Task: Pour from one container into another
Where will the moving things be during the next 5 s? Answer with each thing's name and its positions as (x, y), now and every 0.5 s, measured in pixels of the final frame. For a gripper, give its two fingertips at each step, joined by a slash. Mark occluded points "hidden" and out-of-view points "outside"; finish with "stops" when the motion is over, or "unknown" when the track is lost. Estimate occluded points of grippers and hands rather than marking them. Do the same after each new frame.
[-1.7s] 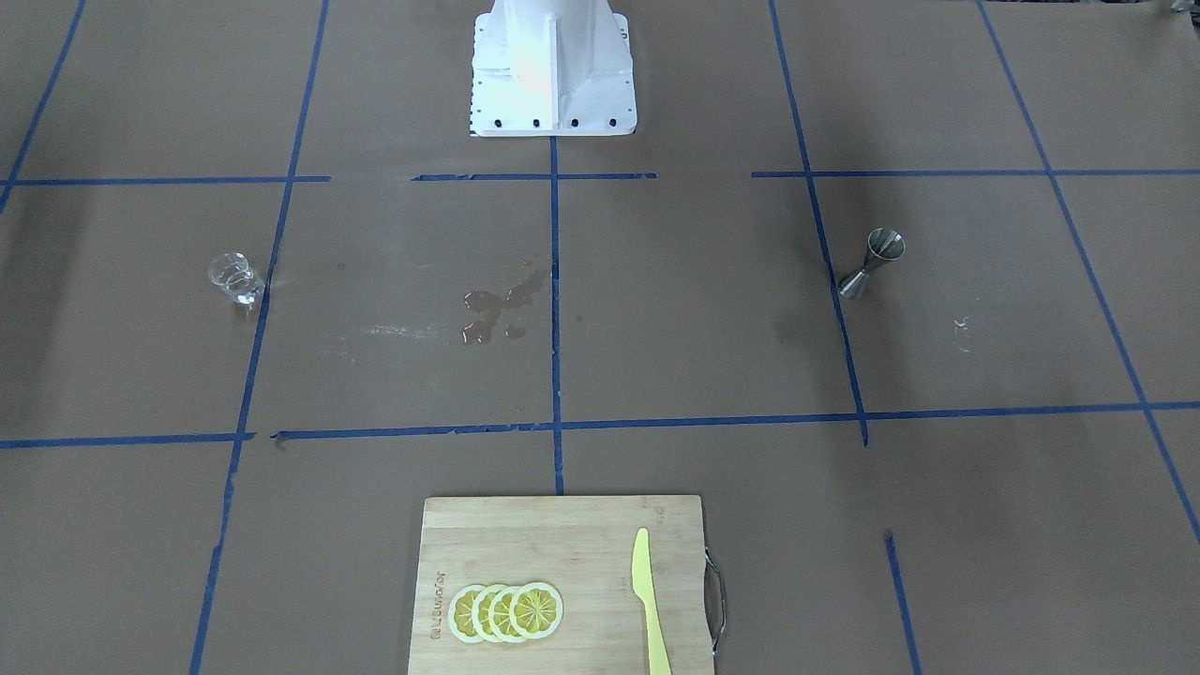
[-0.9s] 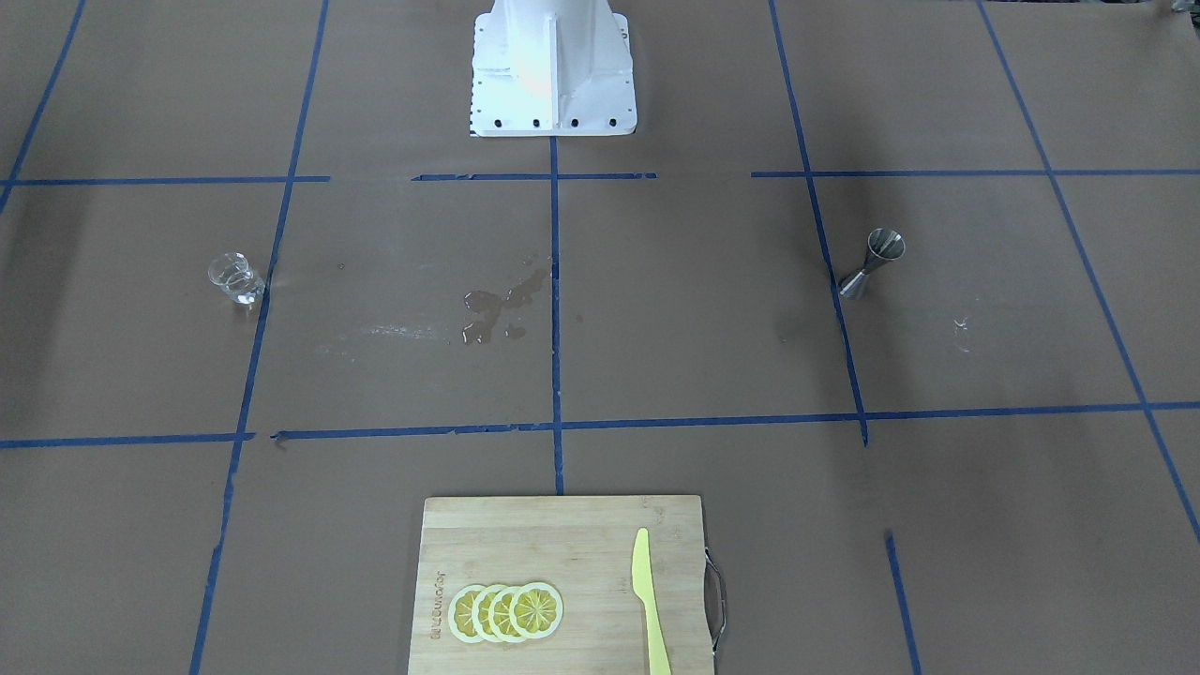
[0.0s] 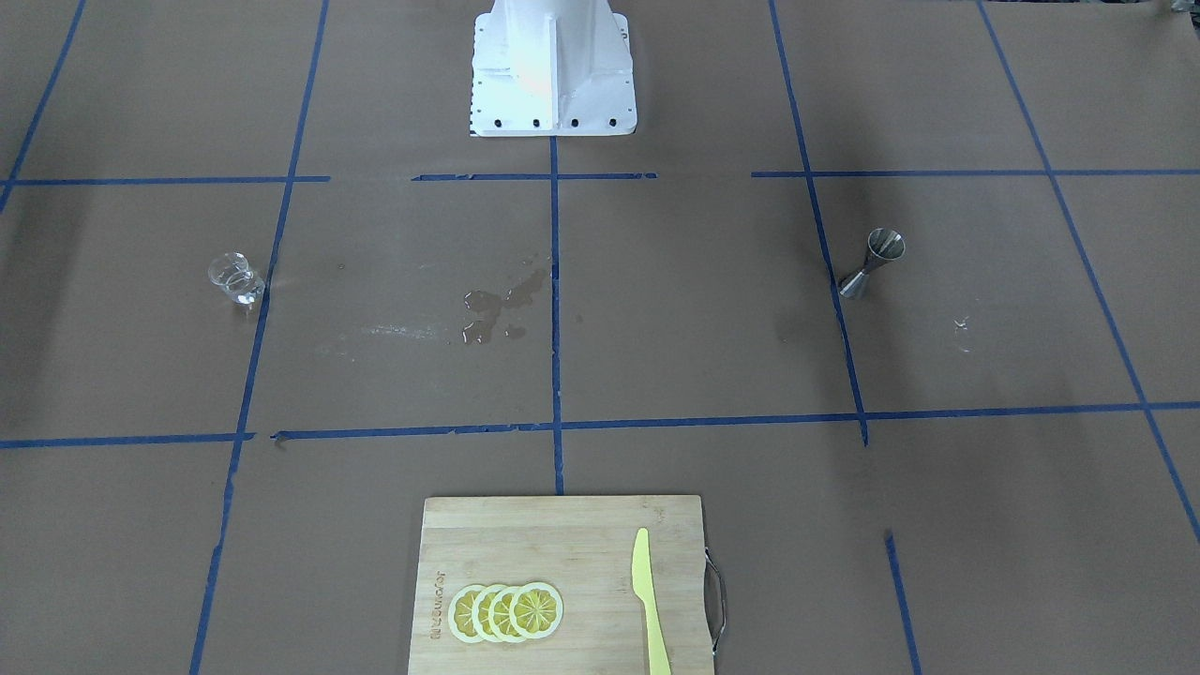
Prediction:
robot's left gripper: outside outside outside/(1168, 220) (1092, 274)/(1032, 247) (971, 259)/(915, 238) (959, 211)/(904, 194) (913, 203)/(860, 192) (910, 210)/(860, 202) (900, 222)/(848, 215) (886, 235)/(833, 229) (885, 245)/(832, 240)

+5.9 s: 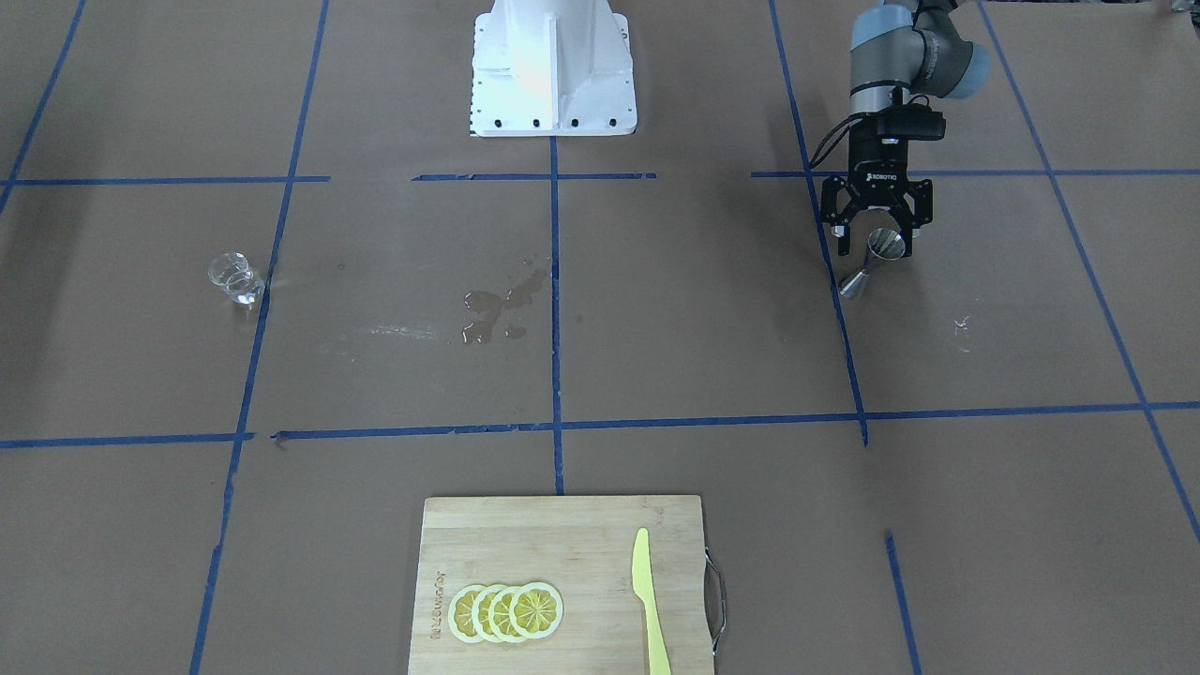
steel jigger: (872, 263) (872, 263) (872, 263) (872, 263) (872, 263) (874, 260) (877, 257) (879, 253) (878, 241) (860, 243) (841, 247)
robot's left gripper: (903, 258)/(846, 256) (895, 271)/(839, 270) (902, 277)/(848, 277) (900, 280)/(849, 280) (898, 282)/(853, 282) (897, 283)/(856, 283) (886, 286)/(868, 286) (880, 279)/(865, 278) (879, 269)/(863, 267) (822, 274)/(806, 270) (809, 276)/(792, 272)
robot's right gripper: outside outside outside outside outside outside outside outside outside outside (41, 302)/outside

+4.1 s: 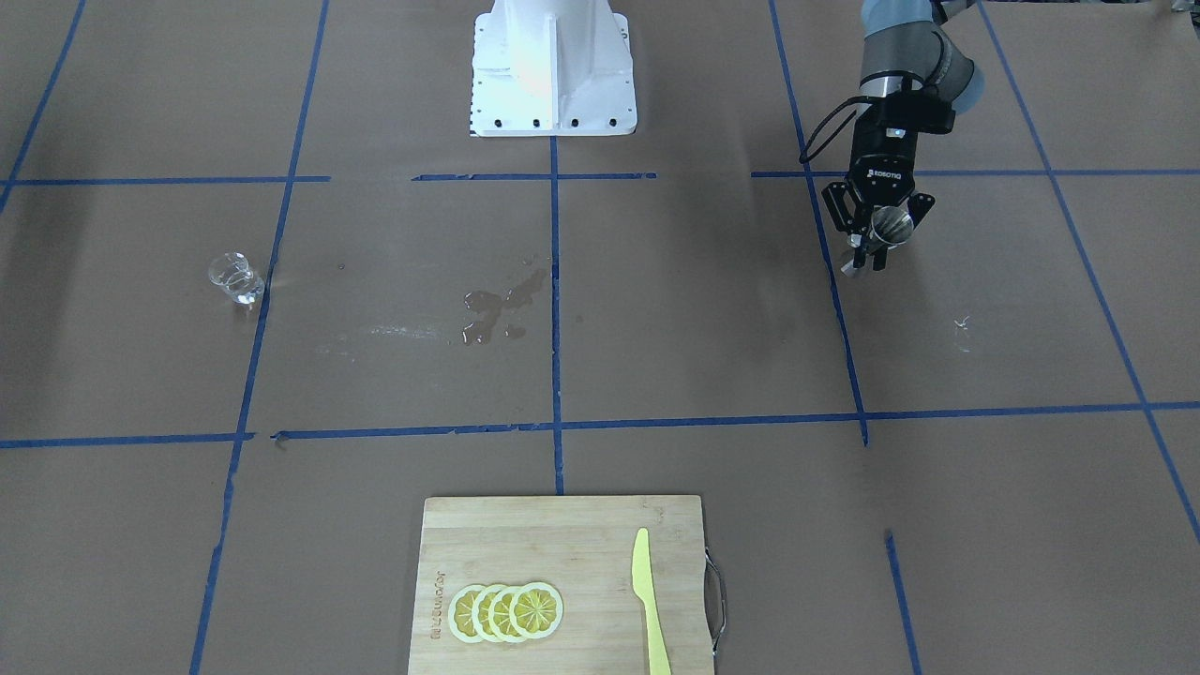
steel jigger: (877, 240) (858, 244) (839, 247) stops
robot's left gripper: (875, 270)/(859, 268) (818, 274)/(802, 270) (810, 277)/(794, 273) (830, 288)/(812, 284) stops
robot's right gripper: outside outside (57, 297)/outside (152, 249)/(82, 258) (216, 242)/(146, 240) (249, 233)/(183, 223) (261, 242)/(198, 225) (269, 244)/(206, 222) (269, 253)/(208, 230) (271, 262)/(210, 240) (269, 267)/(209, 244)

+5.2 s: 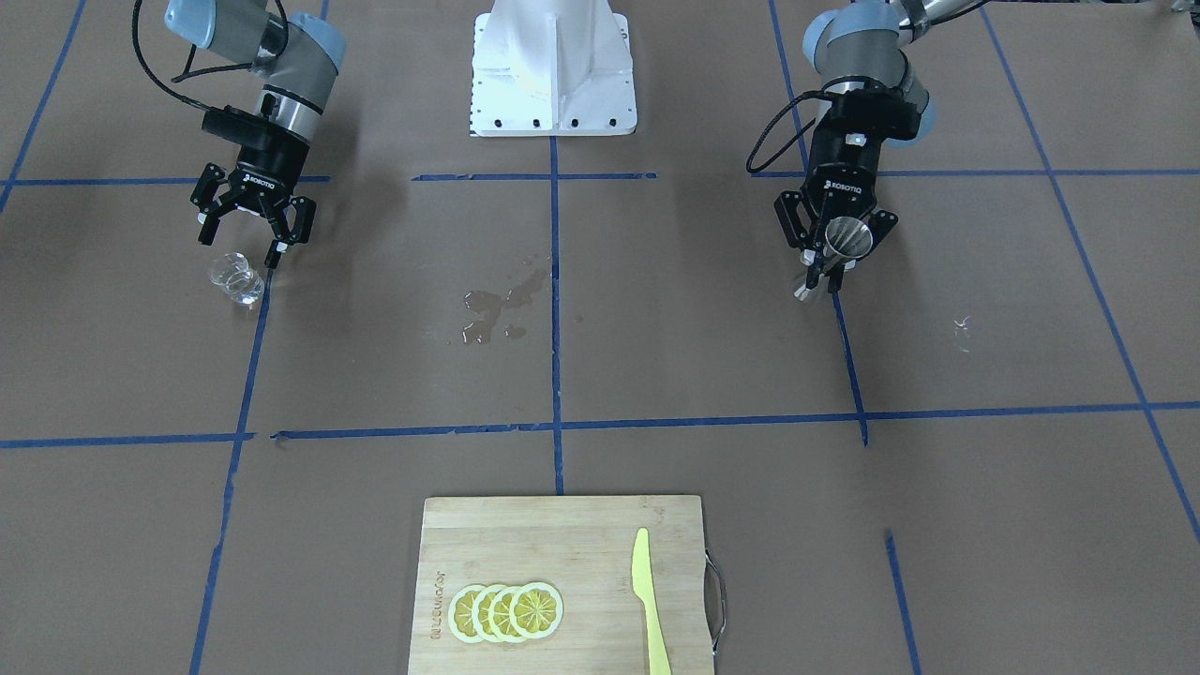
steel jigger: (836, 255) (837, 255) (839, 255) (842, 253) (843, 252) (843, 252) (844, 251) (844, 251) (844, 251) (806, 253) (764, 255)
small clear glass cup: (236, 279) (236, 279) (236, 279) (236, 279) (236, 279) (236, 279) (239, 279) (251, 275) (263, 272) (295, 260) (329, 246)
robot's left gripper: (833, 291)/(815, 288) (834, 291)/(817, 287) (837, 291)/(820, 287) (839, 290)/(822, 286) (839, 289)/(822, 285) (840, 288)/(822, 284) (840, 288)/(822, 284) (842, 287)/(824, 284) (842, 288)/(824, 284) (826, 293)/(809, 290) (778, 296)/(761, 291)
robot's right gripper: (266, 269)/(206, 246) (266, 276)/(207, 252) (259, 285)/(200, 259) (265, 291)/(207, 265) (265, 296)/(210, 272) (258, 297)/(212, 277) (248, 298)/(217, 284) (252, 296)/(220, 283) (273, 295)/(238, 282) (325, 292)/(287, 281) (357, 273)/(316, 264)

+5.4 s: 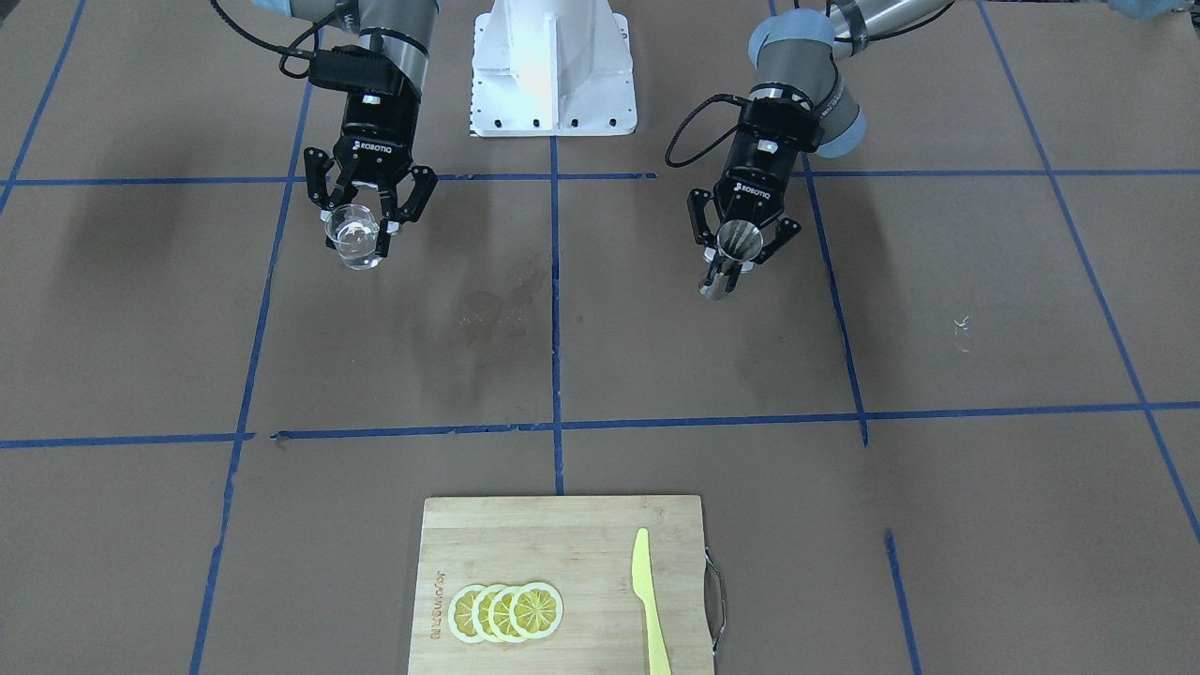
steel jigger: (733, 257) (677, 232) (620, 208) (568, 186) (553, 185) (537, 184) (524, 190) (516, 202) (507, 214) (500, 214) (493, 213)
small clear glass cup: (354, 236) (381, 204) (407, 171) (432, 142) (435, 139) (439, 135) (440, 135) (440, 138) (439, 142) stops
robot's left gripper: (726, 289)/(710, 284) (645, 263)/(632, 255) (575, 217)/(565, 206) (556, 213)/(547, 201) (537, 217)/(530, 205) (527, 207)/(521, 194) (506, 219)/(500, 207) (495, 230)/(489, 217) (493, 240)/(487, 227) (490, 244)/(484, 232) (479, 241)/(473, 228)
robot's right gripper: (377, 259)/(334, 251) (406, 236)/(360, 232) (439, 199)/(391, 197) (456, 163)/(408, 162) (463, 156)/(414, 154) (466, 157)/(418, 153) (467, 152)/(419, 149) (467, 157)/(420, 153) (463, 164)/(417, 160) (457, 169)/(413, 162) (453, 172)/(411, 163)

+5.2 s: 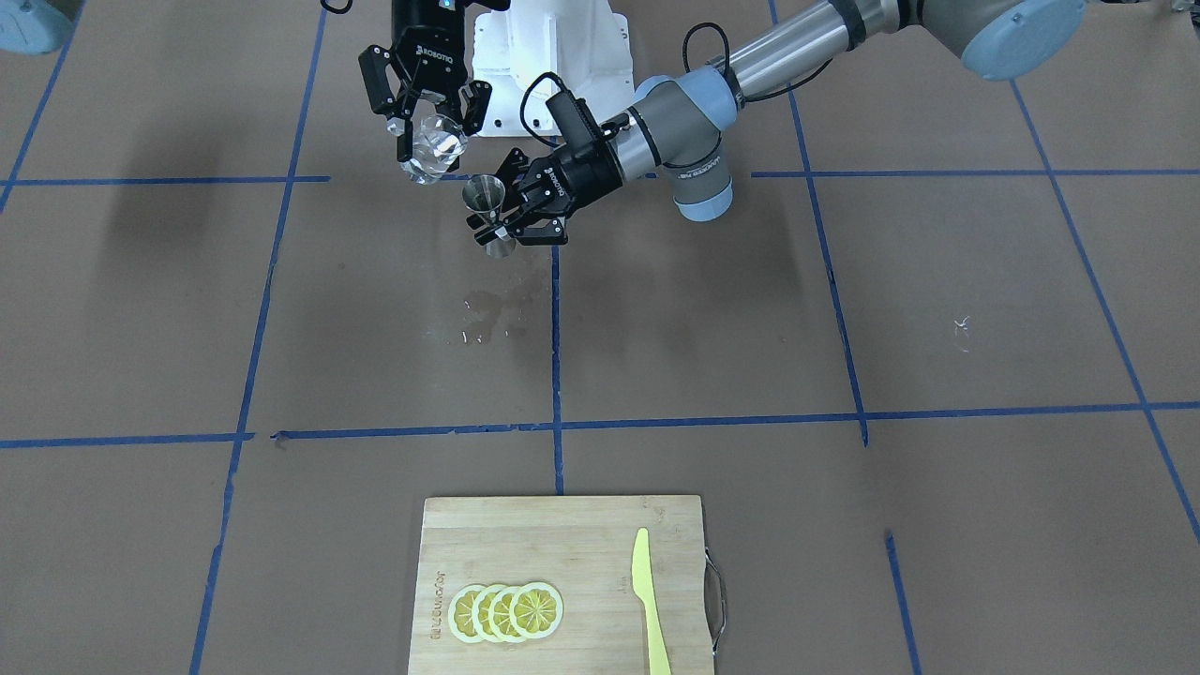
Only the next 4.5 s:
robot's left gripper: (477, 239)/(471, 226) (473, 239)/(467, 226) (462, 234)/(456, 221) (457, 234)/(452, 221) stops
robot's right gripper: (449, 172)/(407, 163) (443, 174)/(402, 163) (441, 174)/(400, 164) (436, 177)/(396, 165) (433, 179)/(392, 166) stops

